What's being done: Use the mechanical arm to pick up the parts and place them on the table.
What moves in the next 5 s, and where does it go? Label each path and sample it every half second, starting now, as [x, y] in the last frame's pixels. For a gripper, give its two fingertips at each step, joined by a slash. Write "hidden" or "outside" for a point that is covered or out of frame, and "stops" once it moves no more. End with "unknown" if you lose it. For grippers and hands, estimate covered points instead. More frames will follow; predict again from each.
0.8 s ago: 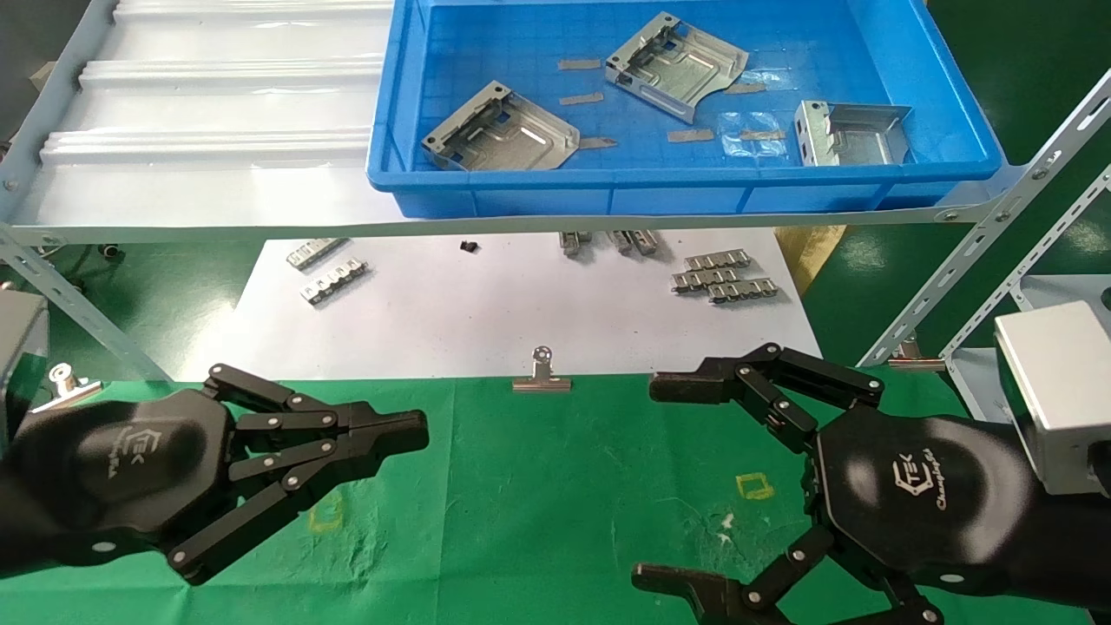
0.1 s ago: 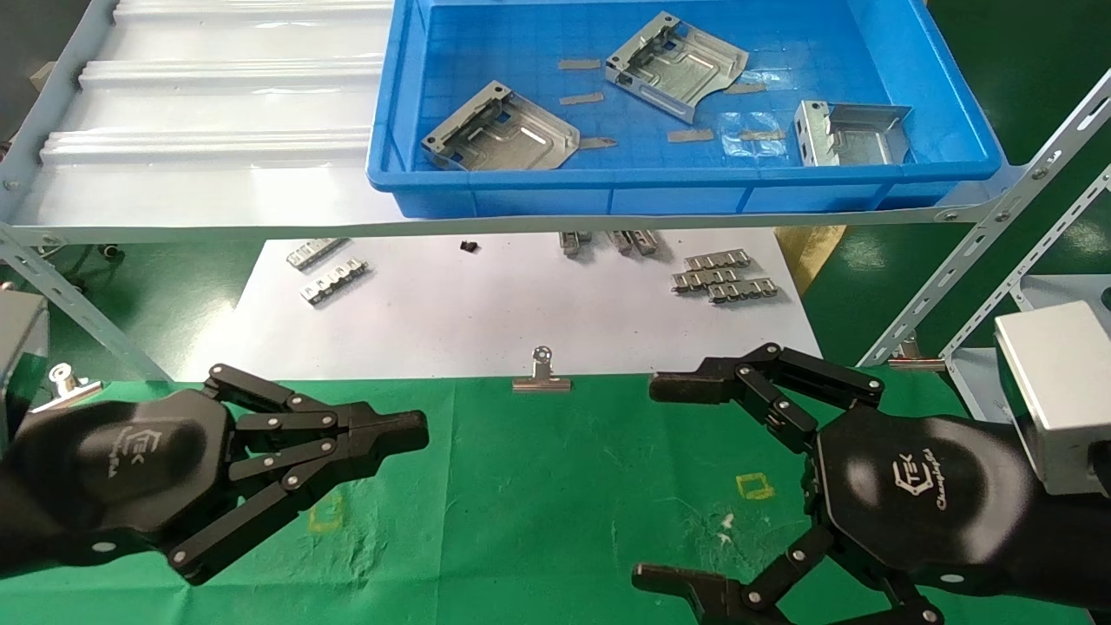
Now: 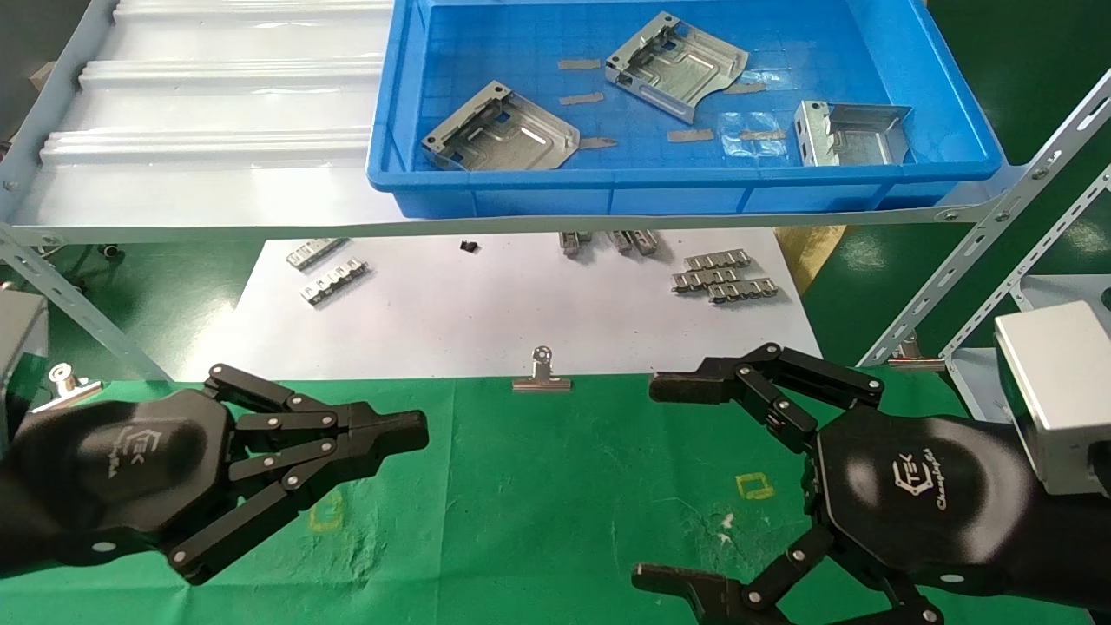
stamped metal bracket: [675, 66] [675, 66] [675, 66] [675, 66] [676, 65] [672, 55] [664, 39] [656, 23] [666, 117] [704, 266] [750, 429]
robot's left gripper: [386, 368]/[386, 362] [386, 368]/[386, 362] [387, 376]/[384, 355] [382, 403]/[372, 334] [371, 427]/[358, 320] [365, 436]/[351, 316] stops
robot's right gripper: [650, 571]/[655, 415] [599, 225]/[643, 147] [587, 110]/[639, 63] [599, 114]/[651, 74] [614, 111]/[653, 84] [626, 102]/[643, 90] [634, 51]/[641, 47] [614, 67]/[617, 61] [635, 177]/[636, 169] [682, 388]/[680, 379] [741, 531]/[739, 523]

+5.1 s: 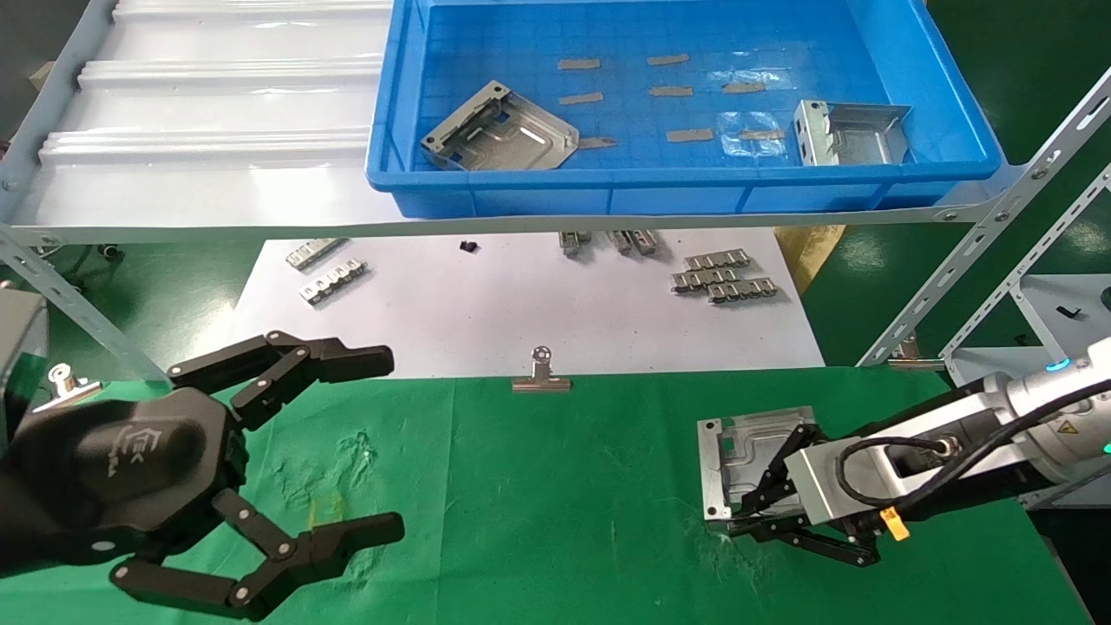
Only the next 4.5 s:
robot's right gripper: [742, 533]/[739, 526] [741, 528]/[738, 522] [747, 523]/[744, 516] [764, 515]/[754, 496] [727, 503]/[711, 448] [719, 510]/[700, 427] [676, 525]/[663, 431] [637, 531]/[635, 427] [630, 540]/[634, 421] [647, 579]/[651, 430]

